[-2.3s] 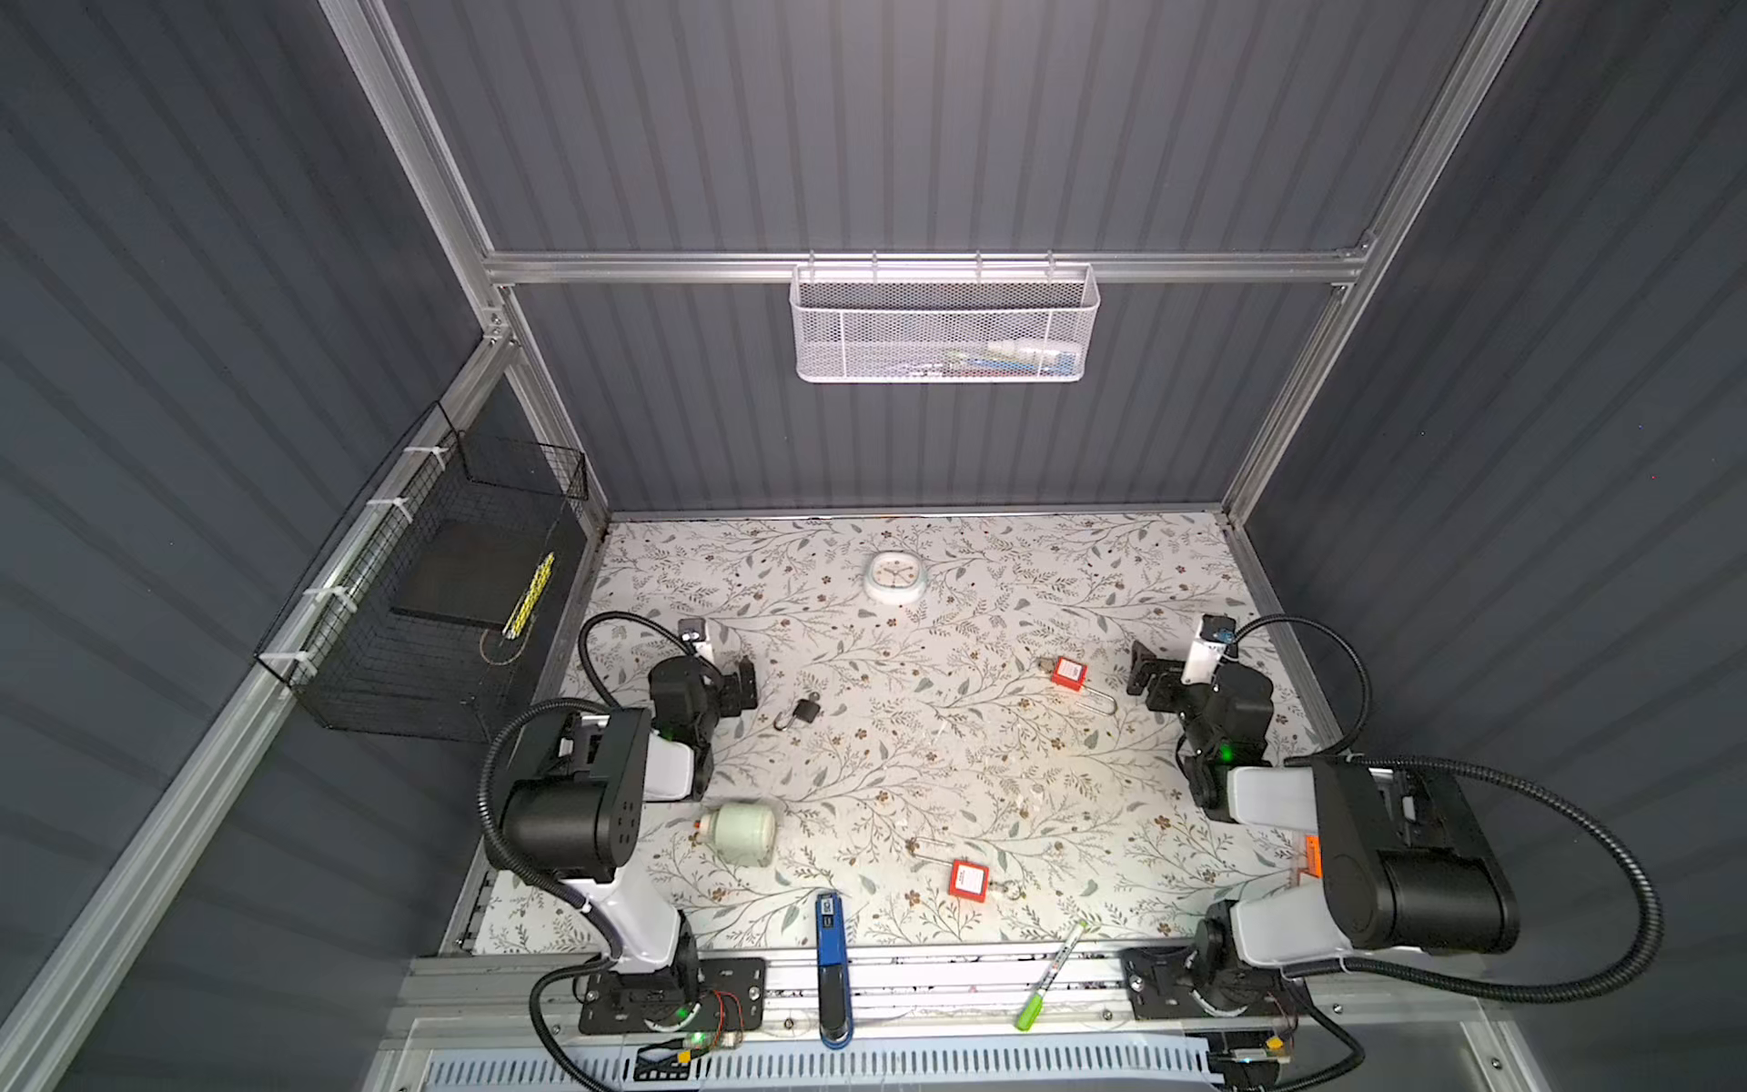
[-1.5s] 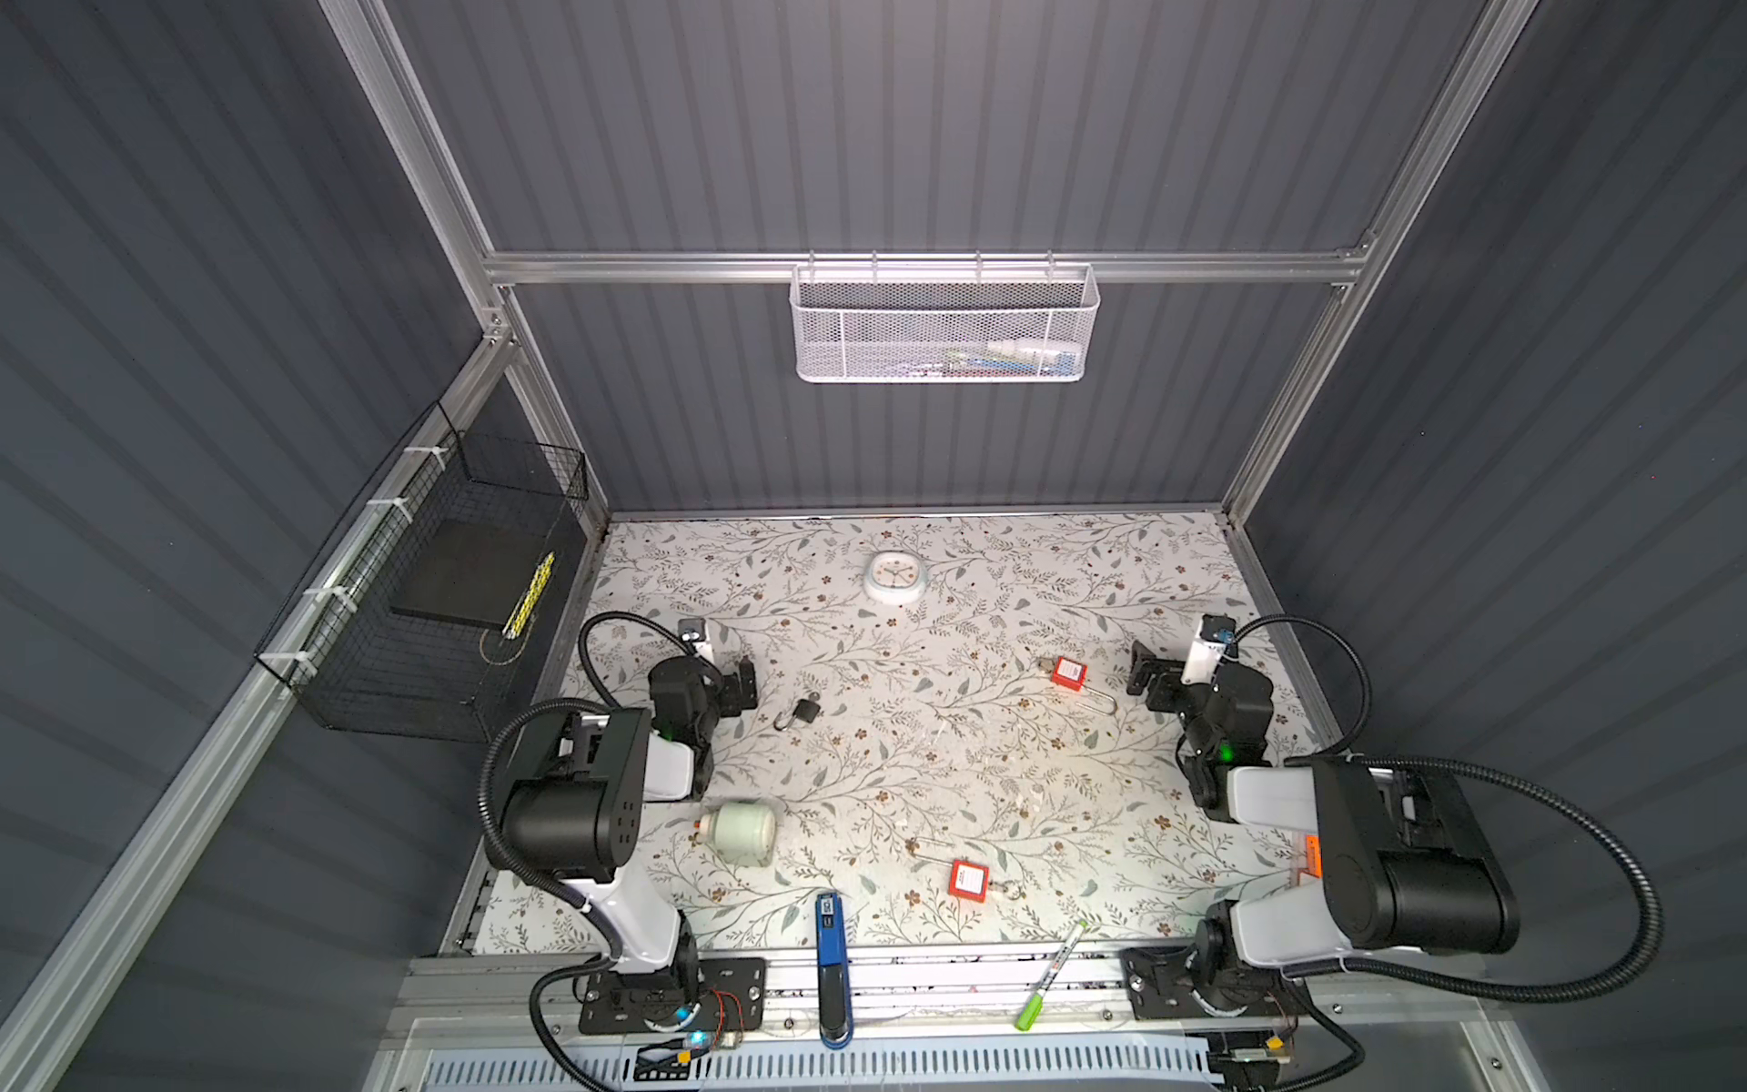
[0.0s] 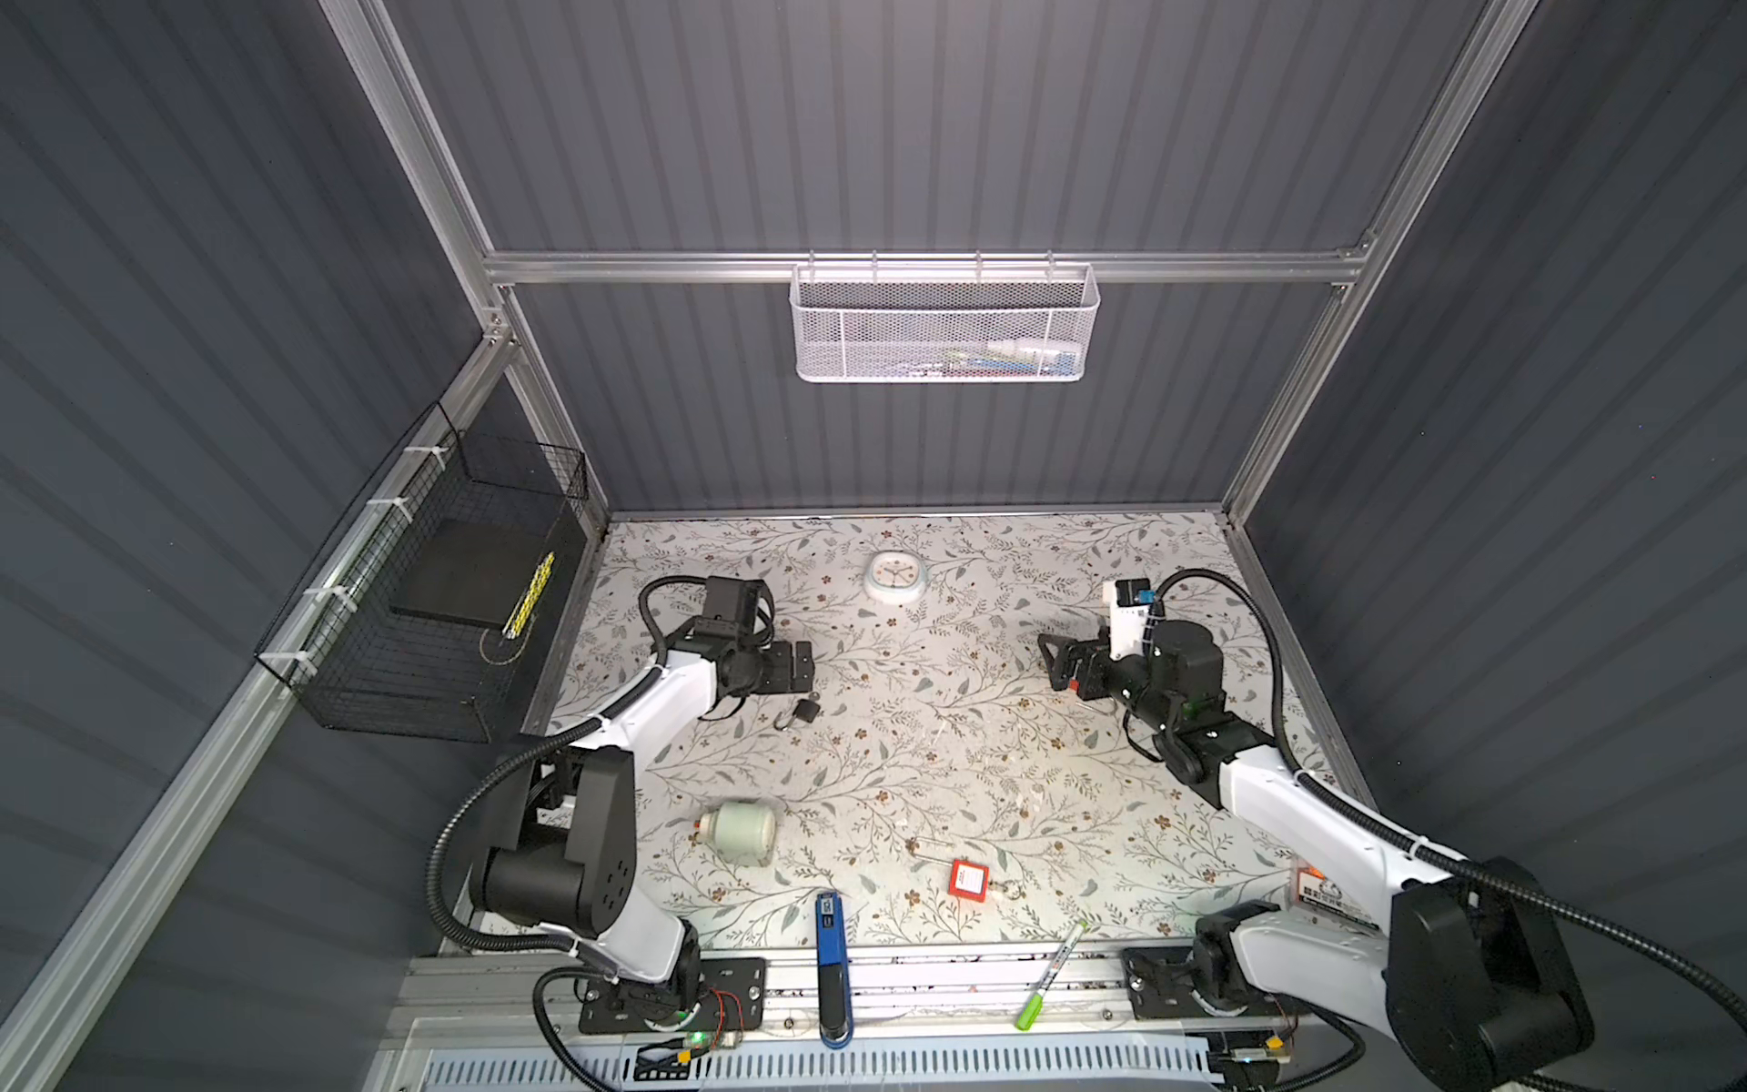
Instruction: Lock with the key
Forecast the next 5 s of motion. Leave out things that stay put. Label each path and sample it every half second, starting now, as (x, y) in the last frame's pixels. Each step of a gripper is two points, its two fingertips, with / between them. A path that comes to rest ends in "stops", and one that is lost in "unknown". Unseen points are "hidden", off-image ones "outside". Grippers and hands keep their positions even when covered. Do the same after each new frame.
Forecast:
robot's left gripper: (748, 674)/(809, 670) (778, 690)/(834, 684) (828, 701)/(879, 697) (844, 693)/(898, 691) (768, 662)/(821, 641) (739, 691)/(783, 653) (727, 709)/(766, 666) (728, 731)/(765, 685) (731, 739)/(767, 694) (740, 748)/(771, 707) (750, 752)/(774, 718)
robot's right gripper: (1041, 638)/(1099, 631) (1024, 662)/(1078, 663) (1010, 681)/(1063, 681) (960, 723)/(1010, 700) (876, 744)/(909, 691) (837, 746)/(854, 691) (816, 738)/(826, 704) (806, 735)/(815, 706) (802, 735)/(810, 706) stops

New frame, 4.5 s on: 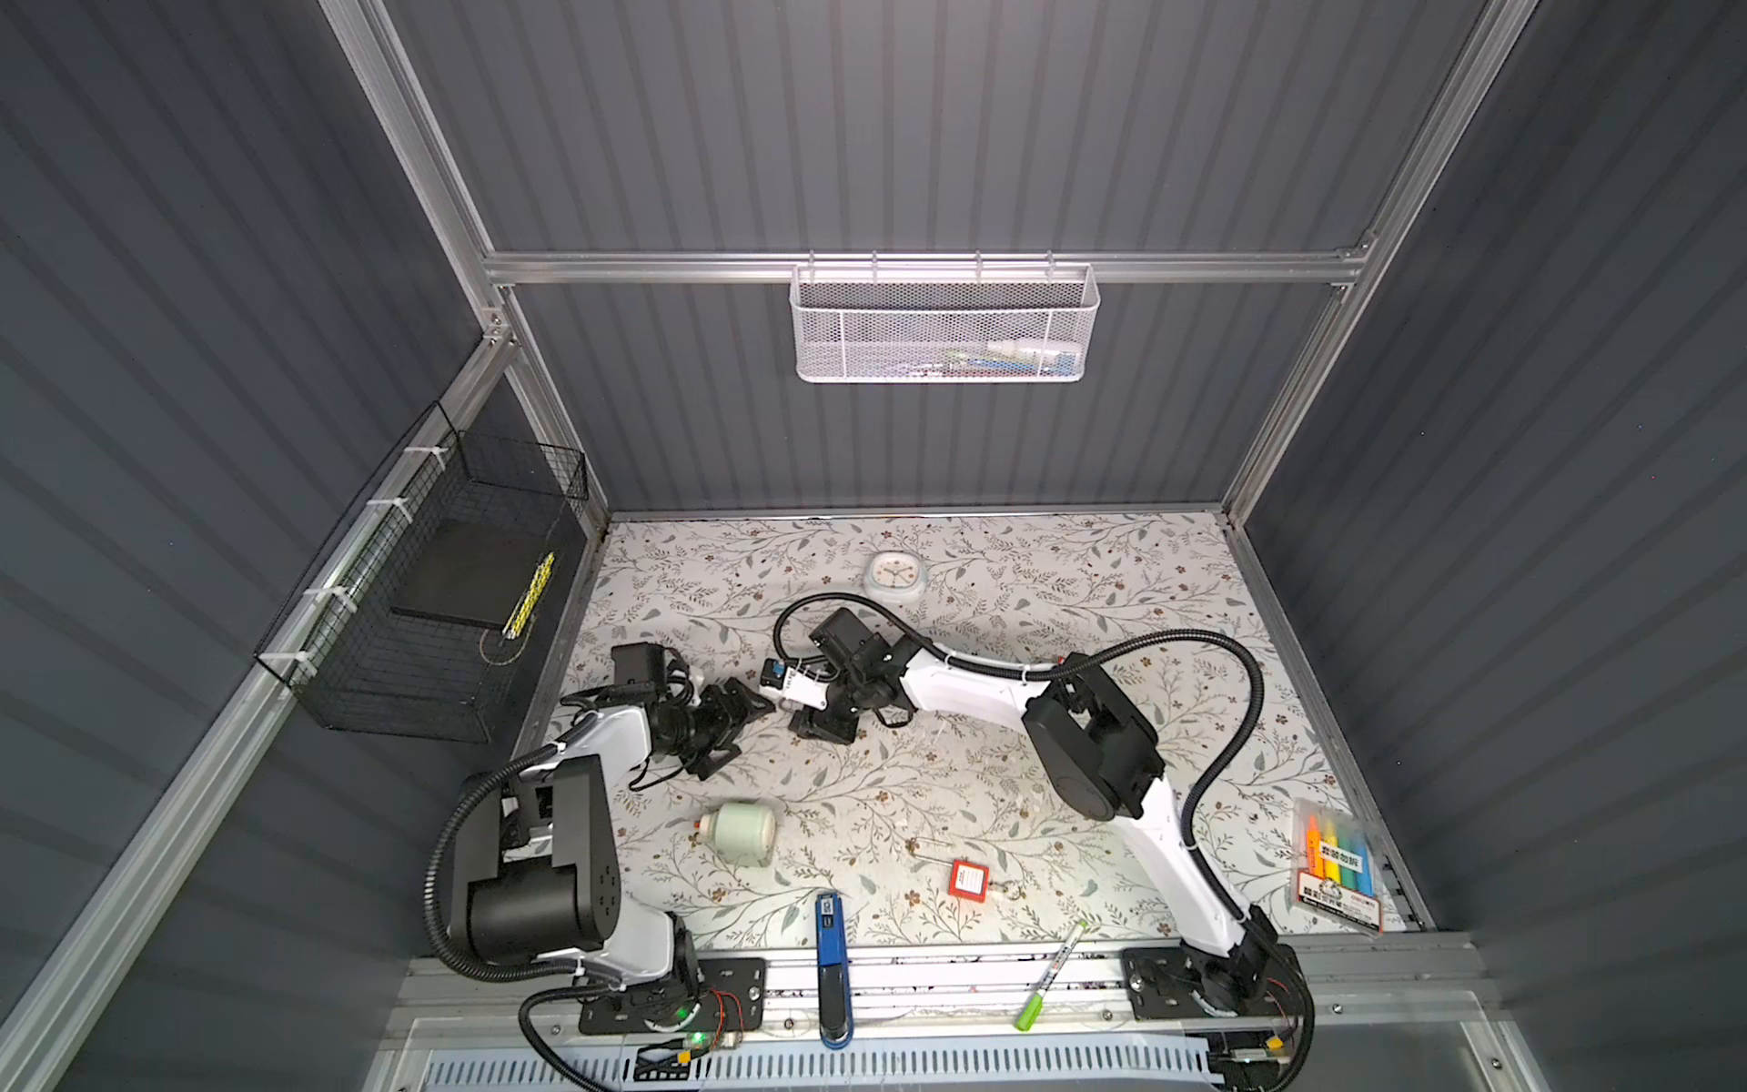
small black padlock: (797, 718) (807, 713) (810, 705) (806, 699) (808, 680) (808, 634) (806, 575) (805, 560) stops
robot's left gripper: (740, 748)/(771, 707) (750, 752)/(774, 718) (767, 717)/(780, 693) (804, 707)/(813, 691) (811, 698)/(814, 692) (806, 643)/(808, 639) (803, 563)/(803, 561) stops
robot's right gripper: (798, 738)/(804, 713) (796, 733)/(801, 713) (808, 708)/(816, 691) (802, 710)/(809, 694) (805, 710)/(812, 693) (858, 650)/(883, 630) (867, 588)/(876, 594) (839, 572)/(844, 577) (819, 569)/(822, 574) (808, 569)/(809, 572) (803, 566)/(803, 569)

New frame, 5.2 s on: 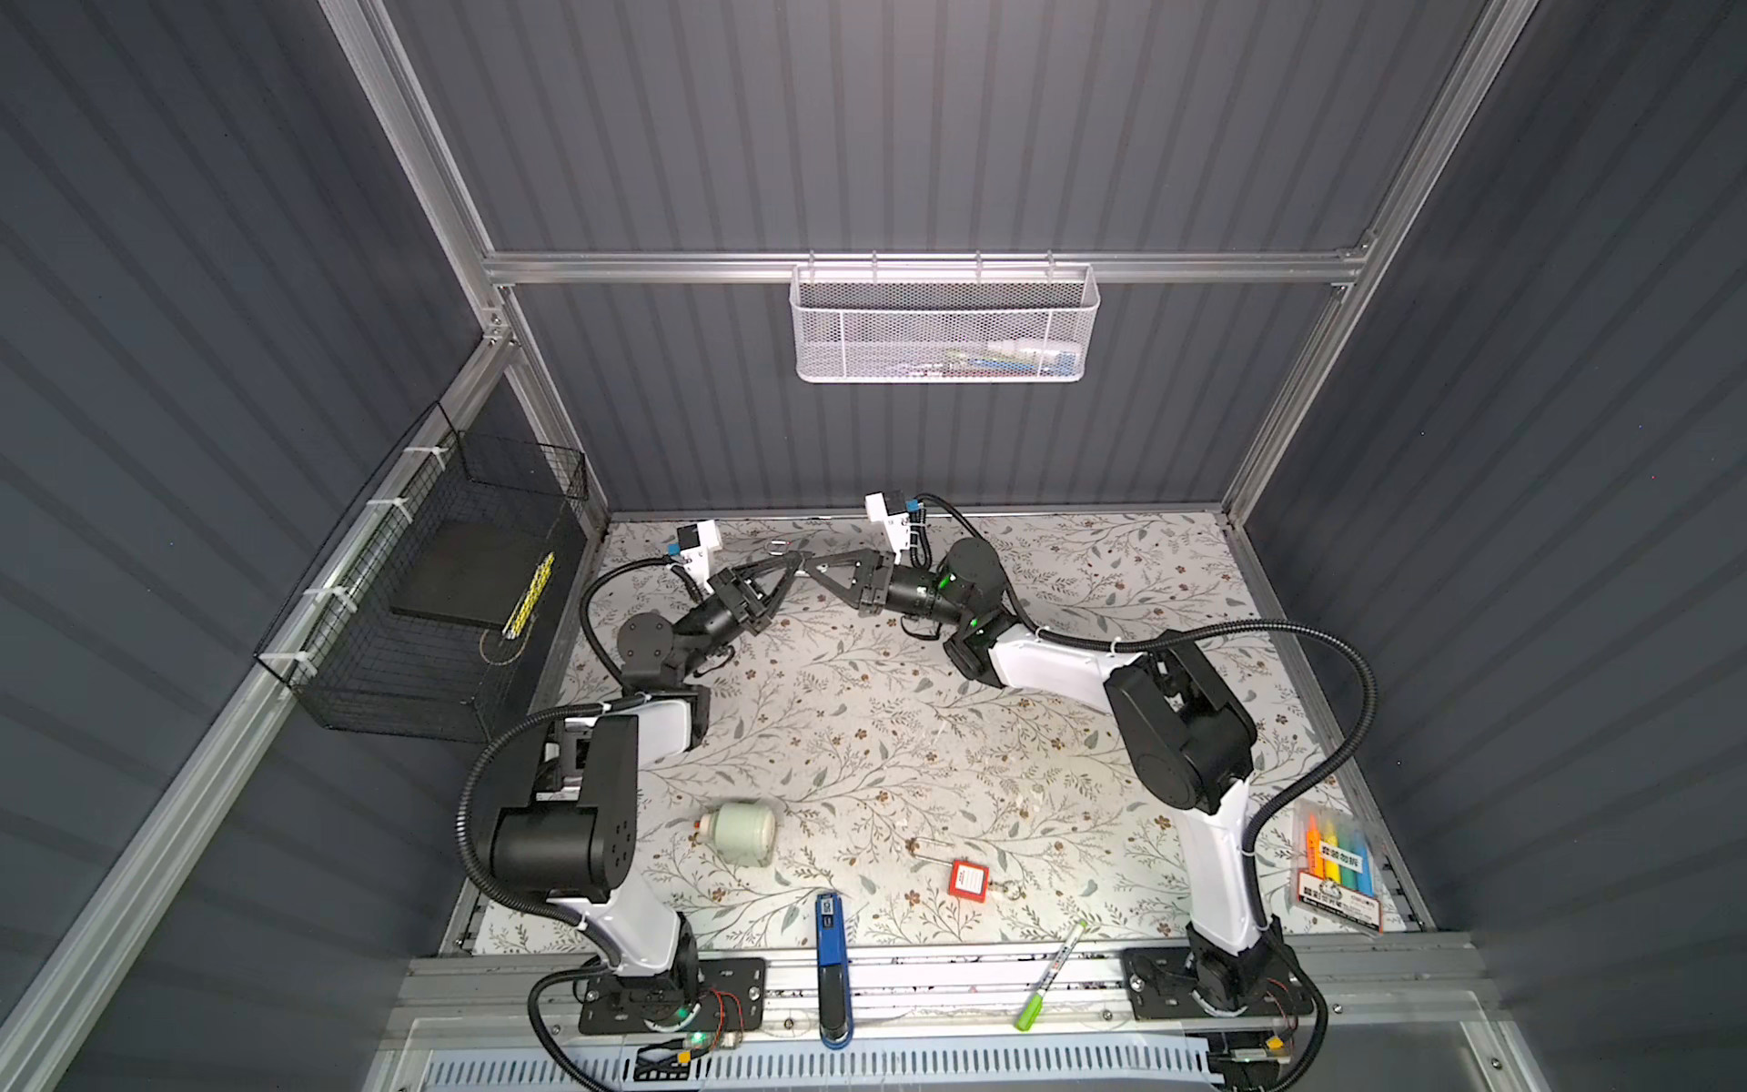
robot's right gripper: (802, 568)/(803, 569) (807, 571)/(807, 572) (826, 581)/(827, 582) (825, 595)/(826, 596) (814, 596)/(814, 597) (815, 600)/(815, 602) (816, 604)/(817, 606) (812, 599)/(813, 600) (814, 590)/(815, 591) stops

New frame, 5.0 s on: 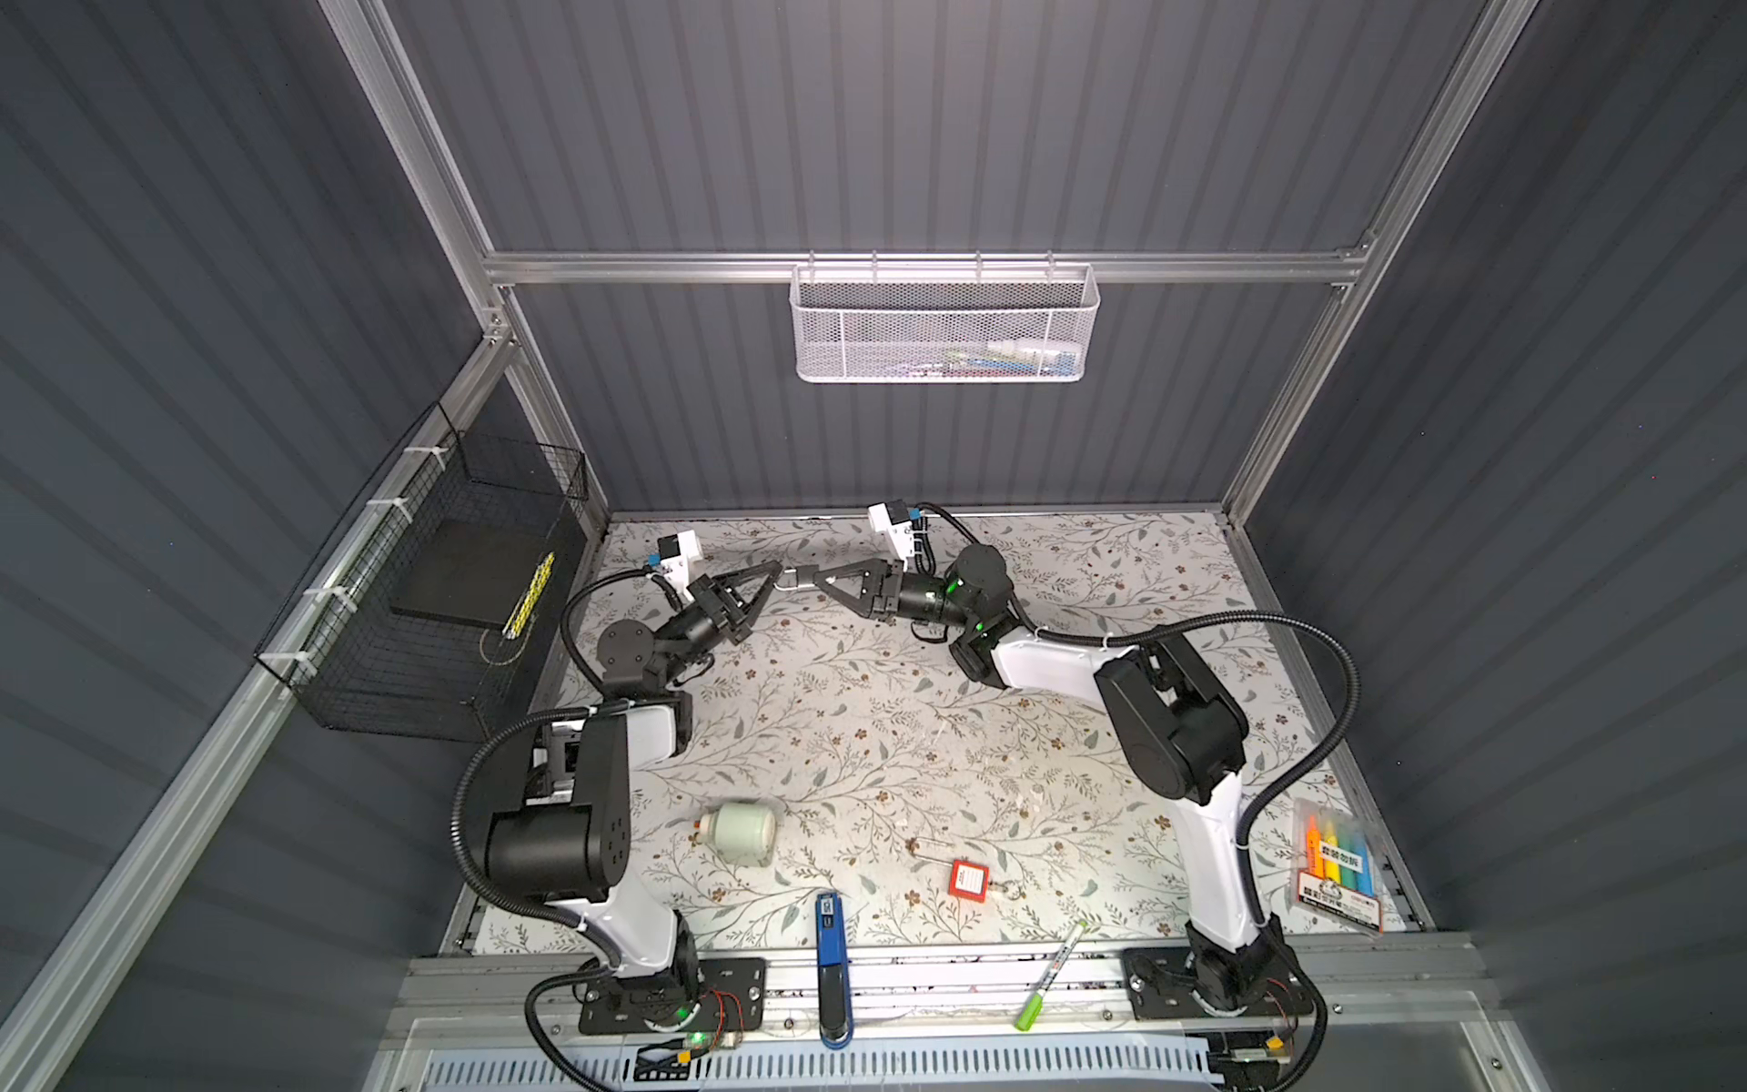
robot's left gripper: (781, 568)/(781, 567) (784, 564)/(783, 563) (797, 554)/(797, 553) (811, 550)/(811, 549) (828, 569)/(825, 561) (838, 587)/(838, 581) stops
robot's right gripper: (811, 581)/(811, 583) (808, 577)/(808, 579) (821, 568)/(821, 570) (831, 564)/(831, 566) (842, 583)/(842, 585) (839, 586)/(839, 588) (839, 585)/(839, 587) (843, 586)/(843, 587) (844, 589)/(844, 591) (845, 590)/(845, 591) (861, 587)/(861, 592)

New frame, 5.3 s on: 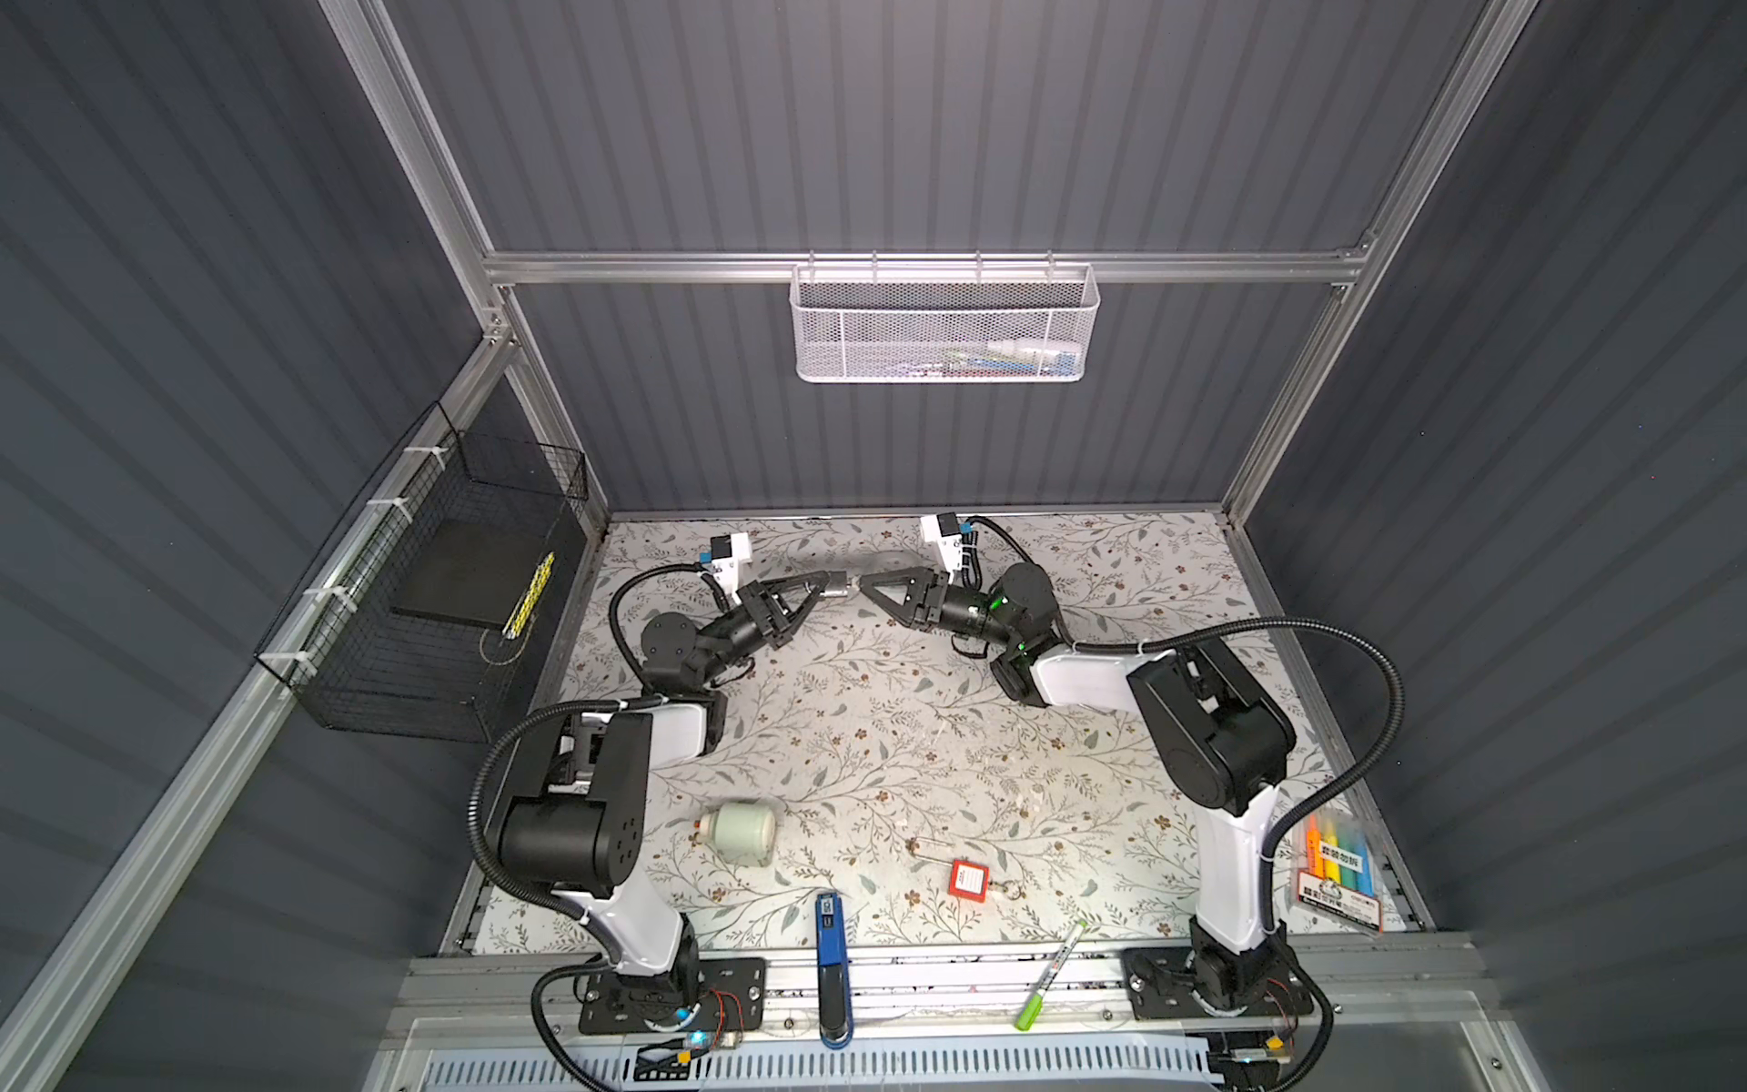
small black padlock: (833, 581) (833, 581) (833, 582) (831, 584) (834, 602) (872, 680) (882, 718) stops
robot's left gripper: (827, 579)/(826, 577) (827, 581)/(826, 579) (827, 581)/(826, 579) (826, 583)/(825, 581) (827, 595)/(827, 592) (884, 682)/(887, 681) (884, 712)/(887, 712) stops
robot's right gripper: (860, 582)/(859, 587) (856, 575)/(855, 578) (852, 580)/(852, 583) (861, 588)/(861, 588) (935, 584)/(935, 584) (967, 615)/(968, 616) (983, 639)/(983, 640) (985, 646)/(985, 647) stops

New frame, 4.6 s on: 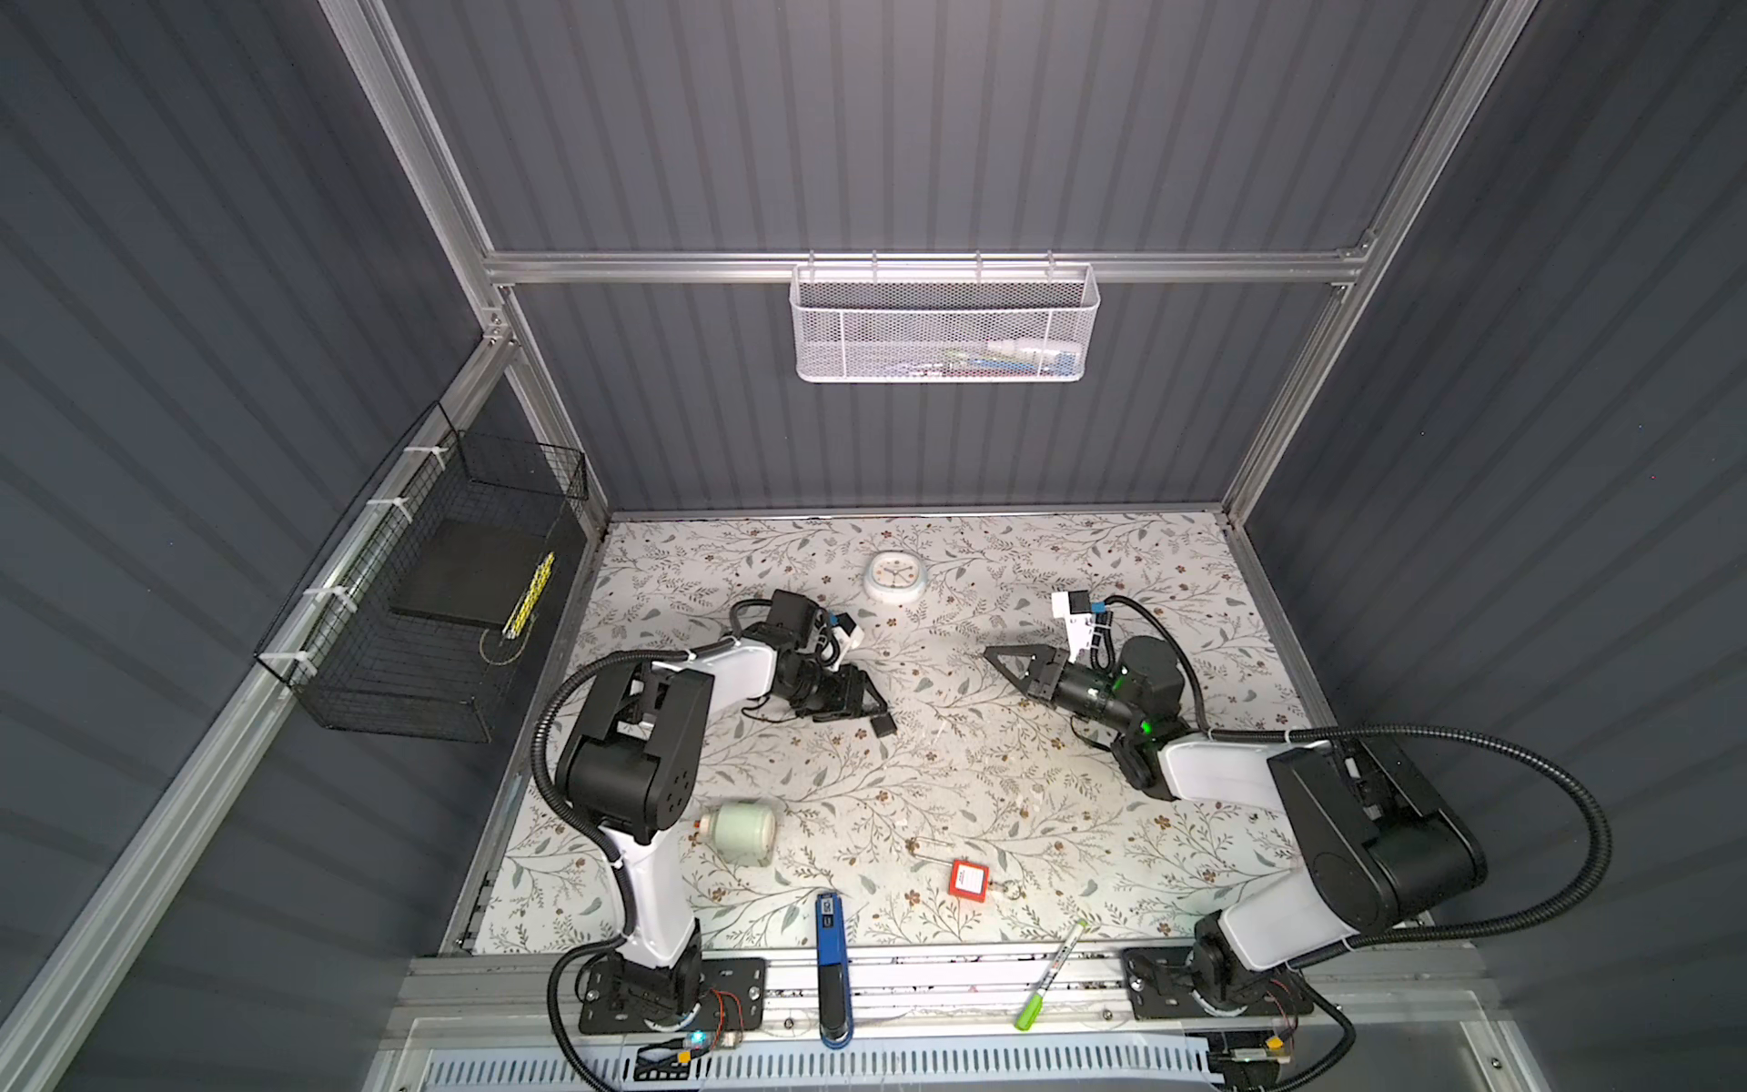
robot's left gripper: (864, 713)/(886, 711) (873, 719)/(894, 715) (873, 713)/(896, 710) (874, 712)/(896, 708) (875, 710)/(897, 707) (877, 714)/(899, 710) (858, 675)/(884, 672) (817, 662)/(844, 656) stops
robot's right gripper: (986, 653)/(986, 653) (985, 653)/(986, 654) (985, 654)/(986, 654) (985, 654)/(985, 655) (985, 654)/(985, 655) (985, 654)/(985, 655) (942, 687)/(943, 687) (907, 721)/(908, 719) (905, 710)/(906, 708) (902, 733)/(913, 711) (903, 715)/(936, 675)

